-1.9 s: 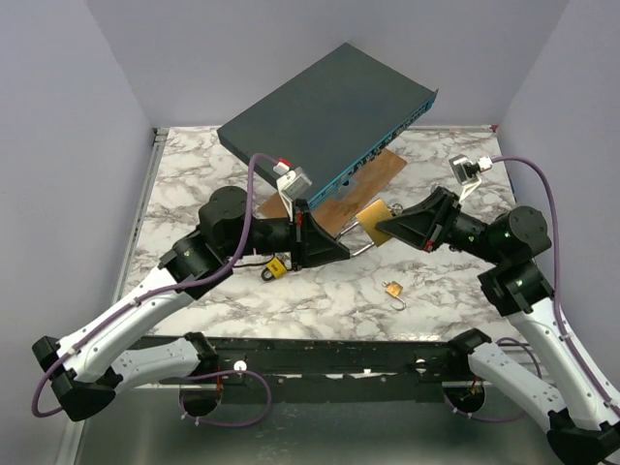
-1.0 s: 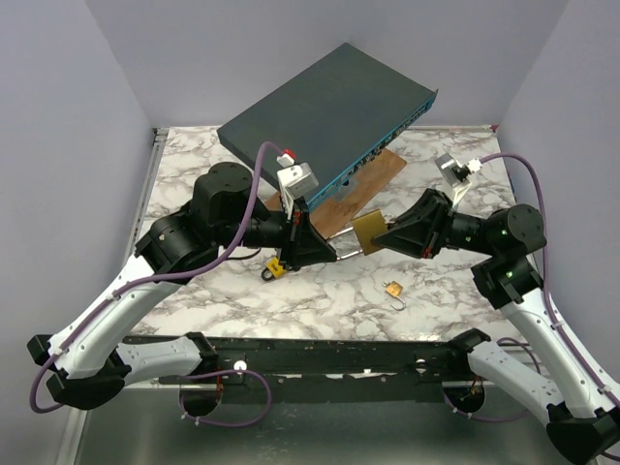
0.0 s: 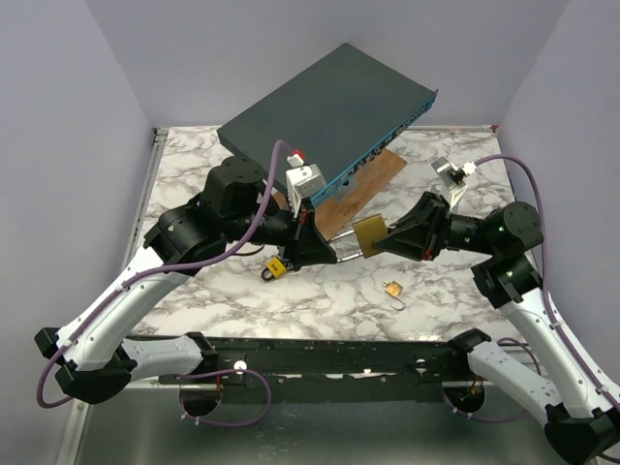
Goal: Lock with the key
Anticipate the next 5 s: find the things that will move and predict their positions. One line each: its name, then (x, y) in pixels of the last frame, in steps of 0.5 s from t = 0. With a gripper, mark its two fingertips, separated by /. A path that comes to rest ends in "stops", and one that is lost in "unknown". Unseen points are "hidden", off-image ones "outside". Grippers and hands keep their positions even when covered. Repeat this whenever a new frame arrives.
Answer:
large brass padlock: (363, 238) (361, 241) (358, 246) (356, 246) (356, 235) (356, 226) (356, 226) (356, 225) (351, 227) (339, 246) (324, 285)
silver key on ring: (391, 228) (389, 230) (386, 233) (385, 232) (388, 223) (389, 215) (389, 214) (389, 213) (383, 216) (367, 242) (326, 311)
robot's left gripper: (337, 257)/(337, 258) (336, 260)/(336, 261) (332, 266)/(333, 267) (334, 254)/(338, 264) (316, 246)/(320, 262) (320, 229)/(326, 241) (328, 227)/(329, 229) (331, 225)/(332, 226) (327, 223)/(328, 224) (322, 243)/(322, 244) (345, 254)/(345, 255)
robot's right gripper: (373, 242)/(372, 239) (370, 245)/(369, 240) (361, 252)/(360, 248) (360, 252)/(359, 248) (364, 236)/(363, 232) (363, 227)/(362, 223) (363, 227)/(362, 224) (362, 227)/(361, 223) (348, 232)/(347, 227) (335, 254)/(334, 248) (315, 301)/(314, 296)

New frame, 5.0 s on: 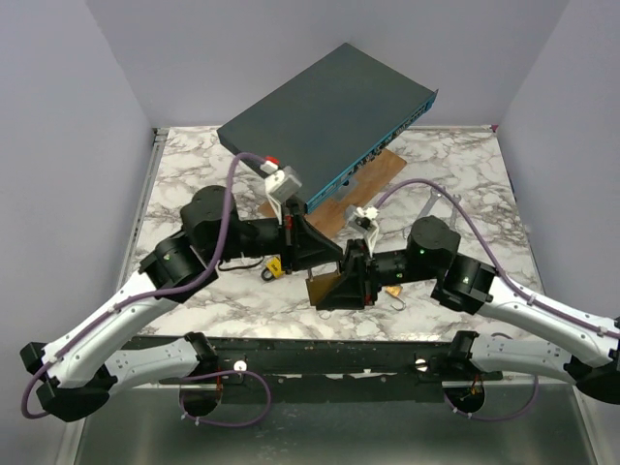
large brass padlock: (324, 286) (326, 289) (330, 280) (330, 282) (327, 279) (319, 265) (314, 258) (312, 258) (312, 258) (308, 258) (309, 270)
silver key on ring: (325, 312) (336, 316) (345, 306) (342, 308) (341, 313) hidden (333, 282) (332, 278) (332, 277) hidden (341, 263)
robot's left gripper: (345, 254)/(345, 255) (341, 255)/(341, 256) (326, 265)/(328, 270) (327, 257)/(329, 261) (325, 261)/(325, 262) (305, 241)/(305, 242) (303, 236)/(303, 237) (299, 235)/(299, 237) (299, 235)/(299, 236) (287, 221)/(288, 222) (299, 262)/(300, 263)
robot's right gripper: (315, 301)/(314, 296) (317, 303)/(317, 298) (322, 294)/(322, 289) (321, 298)/(321, 293) (322, 297)/(322, 280) (332, 280)/(329, 262) (323, 277)/(321, 268) (330, 279)/(328, 270) (325, 276)/(325, 274) (331, 286)/(331, 285) (342, 263)/(343, 263)

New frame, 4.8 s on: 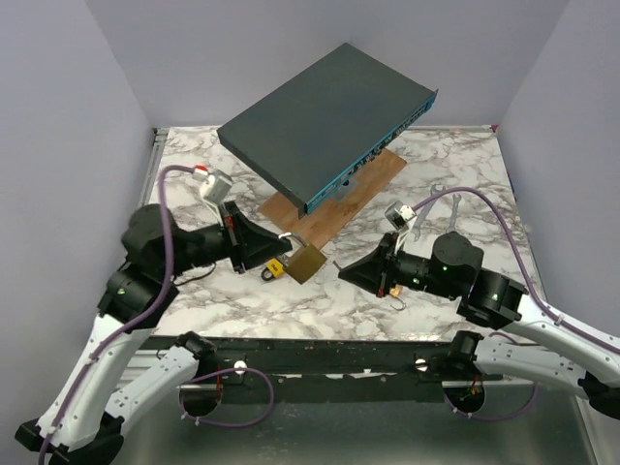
large brass padlock: (302, 260) (320, 285) (332, 294) stops
silver key on ring: (337, 265) (346, 260) (345, 269) (338, 271) (328, 273) (325, 276) stops
robot's left gripper: (292, 240)/(292, 241) (309, 278)/(310, 278) (328, 278)/(328, 278) (321, 278)/(329, 275) (310, 264)/(326, 262) (299, 262)/(317, 261) (298, 263)/(315, 261) (299, 257)/(316, 258) (300, 257)/(317, 259) stops
robot's right gripper: (339, 271)/(339, 271) (353, 262)/(353, 262) (346, 273)/(346, 273) (340, 275)/(340, 275) (331, 274)/(331, 274) (328, 276)/(330, 276) (328, 271)/(343, 272) (384, 276)/(405, 285) (396, 279)/(413, 288) (393, 278)/(408, 287) (395, 282)/(400, 285)

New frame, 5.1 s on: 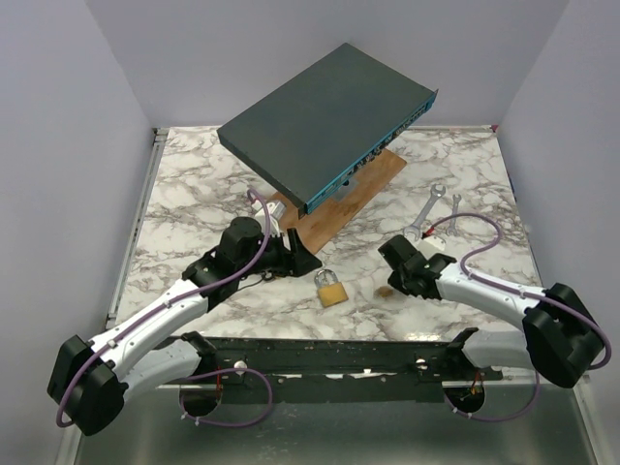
large brass padlock: (330, 290) (330, 290) (330, 290) (330, 290) (330, 290) (330, 290) hidden hidden (346, 284) hidden hidden
small brass padlock: (386, 292) (265, 326) (251, 320) (251, 320) (263, 321) (279, 320) (311, 306) (322, 303) hidden hidden hidden
robot's left gripper: (305, 261)/(321, 263) (315, 269)/(331, 271) (255, 279)/(277, 268) (225, 272)/(245, 253) (227, 274)/(249, 253) (245, 282)/(266, 266) (273, 302)/(297, 299) (301, 296)/(326, 305) (299, 299)/(321, 311) (309, 300)/(319, 306) (313, 298)/(323, 304)
robot's right gripper: (395, 282)/(396, 283) (381, 272)/(384, 274) (313, 301)/(323, 299) (266, 322)/(279, 315) (262, 325)/(271, 318) (303, 302)/(306, 301) (329, 294)/(334, 293) (344, 269)/(359, 268) (352, 282)/(367, 283) (341, 288)/(354, 290) (331, 290)/(342, 292)

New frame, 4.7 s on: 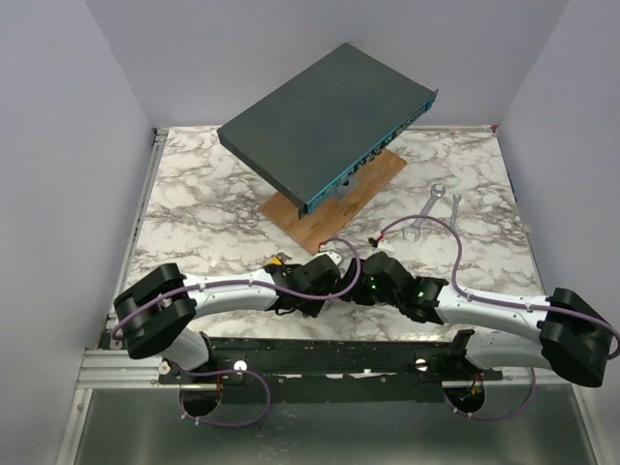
small brass padlock: hidden hidden hidden (327, 286) (322, 254) (322, 235) (324, 223) (324, 221) (325, 222) (321, 243) (317, 264)
robot's left gripper: (308, 302)/(318, 308) (314, 296)/(323, 301) (316, 296)/(325, 301) (317, 292)/(326, 298) (308, 259)/(331, 274) (308, 222)/(329, 237) (315, 218)/(329, 229) (320, 220)/(334, 231) (321, 221)/(330, 229) (328, 237)/(329, 239) (317, 265)/(318, 267)
robot's right gripper: (333, 289)/(345, 291) (332, 291)/(342, 292) (332, 290)/(336, 290) (331, 284)/(332, 284) (327, 245)/(327, 245) (329, 211)/(329, 211) (333, 212)/(334, 212) (337, 209)/(337, 210) (337, 209)/(337, 209) (337, 217)/(337, 217) (333, 240)/(337, 235)

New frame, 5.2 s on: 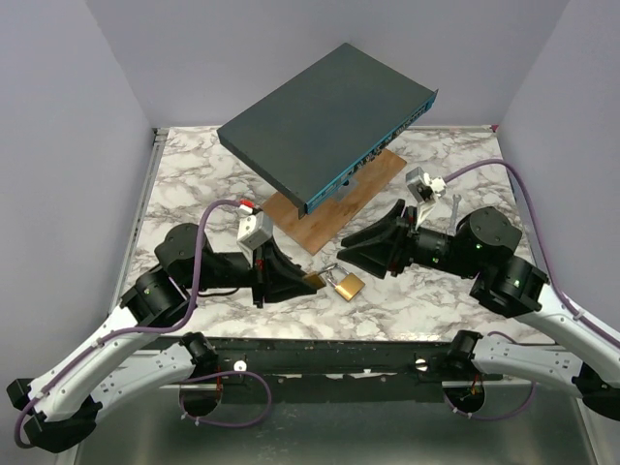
small brass padlock: (317, 277) (317, 289) (316, 286) (316, 284) (316, 282) (316, 282) (317, 281) (316, 287) (311, 289) (307, 290) (304, 282)
robot's left gripper: (316, 285)/(317, 287) (315, 297)/(314, 299) (314, 294)/(314, 296) (314, 291)/(314, 293) (314, 288)/(314, 290) (315, 286)/(315, 288) (316, 286)/(316, 288) (317, 292)/(316, 294) (311, 304)/(310, 307) (309, 293)/(309, 296) (307, 287)/(306, 290)
robot's right gripper: (338, 252)/(341, 241) (339, 282)/(337, 265) (336, 279)/(334, 267) (331, 273)/(331, 270) (332, 275)/(332, 270) (333, 277)/(332, 270) (333, 274)/(333, 274) (328, 284)/(328, 283) (319, 297)/(318, 297) (314, 287)/(314, 287) (310, 278)/(310, 278)

